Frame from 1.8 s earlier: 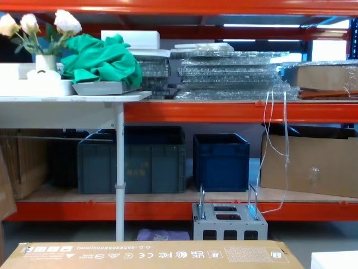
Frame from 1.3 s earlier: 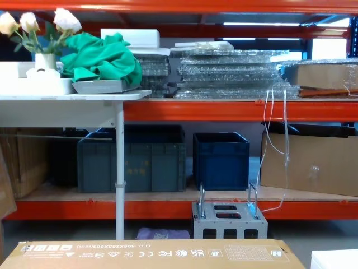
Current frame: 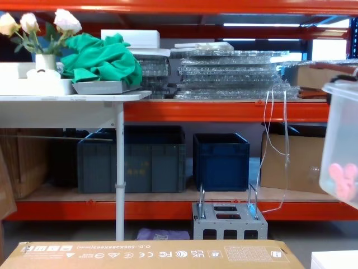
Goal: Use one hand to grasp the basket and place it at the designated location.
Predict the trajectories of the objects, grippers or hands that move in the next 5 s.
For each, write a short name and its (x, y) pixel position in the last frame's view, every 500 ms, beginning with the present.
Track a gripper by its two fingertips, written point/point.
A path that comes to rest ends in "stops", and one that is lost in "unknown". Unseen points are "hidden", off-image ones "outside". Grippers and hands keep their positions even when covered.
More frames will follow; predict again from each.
clear plastic basket with brown handle: (343, 140) (322, 148) (301, 155) (274, 177) (260, 202) (238, 227) (236, 236) (234, 245) (232, 253) (231, 257) (229, 259)
black robot gripper: outside outside outside (334, 91)/(337, 100) (318, 141)/(326, 155) (289, 196)/(295, 214) (279, 220)/(286, 232) (269, 245)/(277, 251) (258, 268)/(267, 268) stops

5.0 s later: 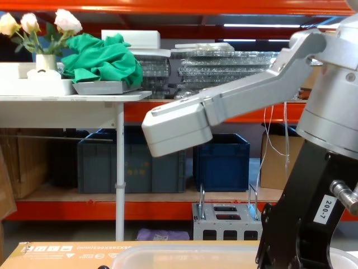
black robot gripper: (258, 268)/(268, 268) (256, 252)/(277, 268) (255, 228)/(283, 262) (262, 184)/(280, 232) (268, 170)/(286, 212) (273, 155)/(292, 192) (266, 172)/(287, 218) (258, 209)/(276, 260) (254, 243)/(278, 268) (250, 261)/(276, 268) (249, 268)/(271, 268)

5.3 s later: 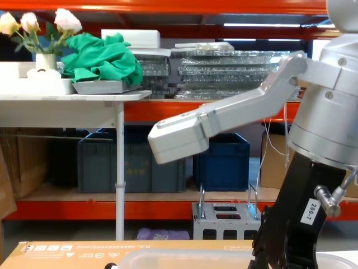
clear plastic basket with brown handle: (232, 262) (232, 260) (231, 252) (229, 235) (259, 207) (294, 176) (322, 150) (346, 144) hidden hidden hidden
black robot gripper: (252, 268)/(266, 268) (255, 268)/(265, 268) (259, 257)/(265, 261) (265, 227)/(270, 243) (298, 162)/(299, 171) (335, 120)/(336, 127) outside outside outside outside outside

